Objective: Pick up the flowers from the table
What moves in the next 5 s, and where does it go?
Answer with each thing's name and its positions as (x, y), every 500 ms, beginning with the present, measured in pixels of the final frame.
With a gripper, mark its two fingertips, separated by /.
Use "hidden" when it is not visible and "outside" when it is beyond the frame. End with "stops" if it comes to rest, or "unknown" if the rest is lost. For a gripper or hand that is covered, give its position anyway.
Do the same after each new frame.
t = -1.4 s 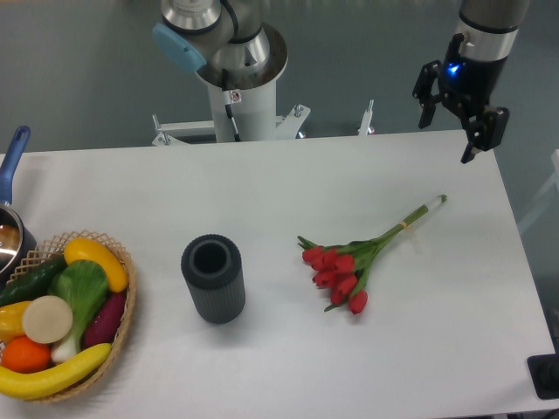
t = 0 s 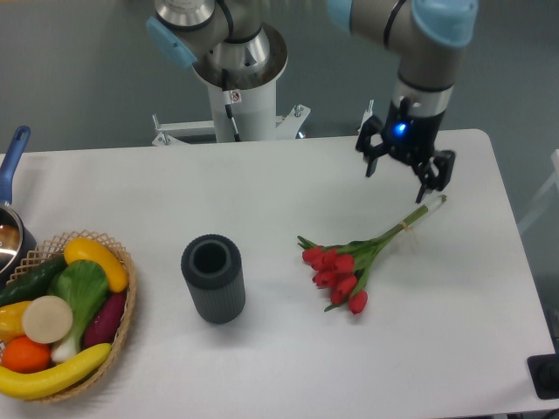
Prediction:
bunch of red tulips: (362, 256) (362, 256) (362, 256) (362, 256) (362, 256) (362, 256) (359, 255) (358, 253) (362, 248) (331, 235) (321, 194)
gripper: (417, 199)/(370, 176) (394, 235)/(353, 211) (401, 253)/(362, 228) (395, 255)/(360, 229) (388, 257)/(353, 231) (378, 261)/(348, 238) (370, 256)/(357, 245) (372, 254)/(363, 247) (383, 247)/(372, 241) (356, 245)/(342, 238) (337, 218)/(321, 210)

